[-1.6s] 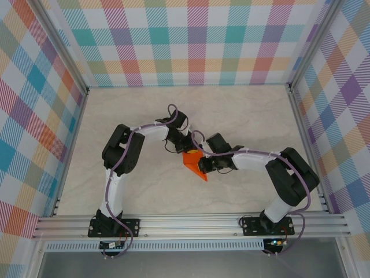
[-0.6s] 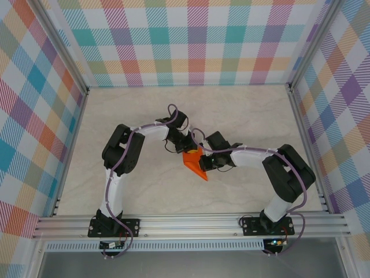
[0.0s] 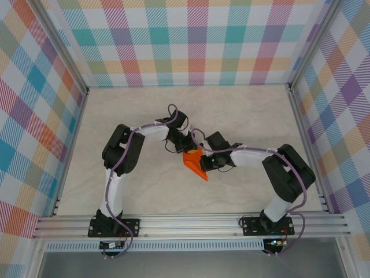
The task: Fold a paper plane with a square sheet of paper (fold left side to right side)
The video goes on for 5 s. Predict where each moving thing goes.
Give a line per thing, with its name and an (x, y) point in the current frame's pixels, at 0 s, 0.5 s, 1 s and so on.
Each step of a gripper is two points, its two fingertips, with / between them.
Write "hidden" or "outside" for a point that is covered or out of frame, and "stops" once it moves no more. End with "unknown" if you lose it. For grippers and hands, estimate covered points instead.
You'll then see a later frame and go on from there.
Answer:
robot's left gripper: (197, 152)/(197, 152) (197, 152)/(197, 151) (196, 141)/(200, 140) (184, 151)/(184, 151) (197, 160)/(197, 160) (195, 165)/(195, 165) stops
robot's right gripper: (202, 166)/(202, 166) (202, 166)/(202, 166) (202, 166)/(202, 166) (201, 166)/(201, 166) (201, 166)/(201, 166) (201, 166)/(201, 166) (201, 166)/(201, 166) (200, 164)/(205, 163) (199, 168)/(202, 167) (197, 176)/(200, 176) (198, 178)/(201, 178)

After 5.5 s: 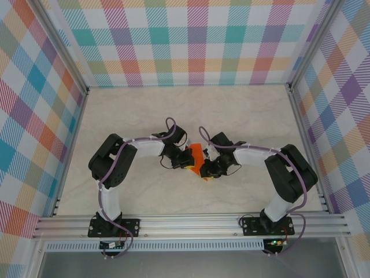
robot's left gripper: (194, 167)/(194, 167) (194, 167)/(194, 167) (194, 167)/(194, 167) (194, 167)/(194, 167) (193, 167)/(193, 167) (192, 166)/(192, 166) (192, 165)/(192, 165) (199, 174)/(199, 174) (199, 175)/(199, 175) (196, 172)/(196, 172) (187, 166)/(187, 166)
robot's right gripper: (201, 177)/(204, 177) (201, 175)/(202, 175) (203, 178)/(204, 178) (209, 182)/(210, 182) (204, 175)/(205, 175) stops

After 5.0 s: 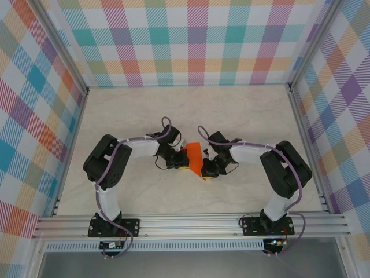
robot's left gripper: (188, 166)/(188, 166) (178, 161)/(178, 161) (165, 158)/(172, 154) (180, 161)/(188, 158) (187, 156)/(190, 154) (192, 151)/(194, 149) (191, 151)/(194, 149) (189, 150)/(195, 147) (181, 135)/(188, 130) (165, 149)/(172, 143) (183, 163)/(186, 161)
robot's right gripper: (204, 177)/(204, 177) (203, 177)/(204, 177) (204, 163)/(213, 163) (204, 165)/(215, 164) (205, 161)/(217, 160) (195, 167)/(207, 161) (194, 170)/(205, 164) (197, 170)/(203, 167) (198, 171)/(202, 169) stops

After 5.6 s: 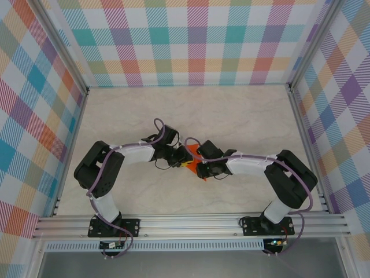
robot's right gripper: (200, 172)/(203, 171) (199, 172)/(203, 171) (198, 171)/(202, 171) (198, 171)/(204, 170) (202, 159)/(207, 160) (197, 166)/(202, 167) (197, 171)/(202, 172) (199, 172)/(202, 172) (198, 170)/(203, 170) (196, 166)/(202, 166) (197, 167)/(199, 167)

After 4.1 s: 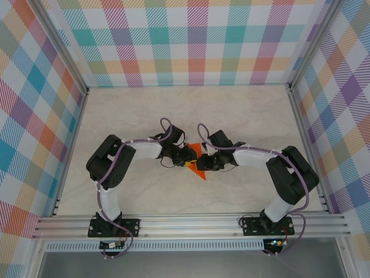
robot's left gripper: (194, 163)/(197, 161) (194, 162)/(197, 161) (191, 159)/(196, 157) (188, 155)/(192, 153) stops
robot's right gripper: (197, 168)/(202, 168) (196, 167)/(201, 167) (197, 167)/(199, 167) (197, 167)/(199, 167) (196, 167)/(200, 167) (194, 165)/(198, 164) (194, 164)/(196, 164) (193, 164)/(196, 164) (195, 155)/(201, 156) (195, 153)/(199, 155) (195, 153)/(197, 154)

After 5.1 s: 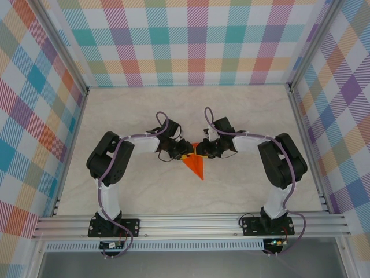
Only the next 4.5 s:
robot's left gripper: (189, 156)/(193, 153) (189, 156)/(193, 153) (189, 156)/(193, 153) (189, 156)/(193, 153) (189, 156)/(193, 153) (189, 156)/(193, 153) (189, 156)/(193, 153) (189, 152)/(193, 149) (196, 152)/(199, 151) (195, 155)/(197, 154)

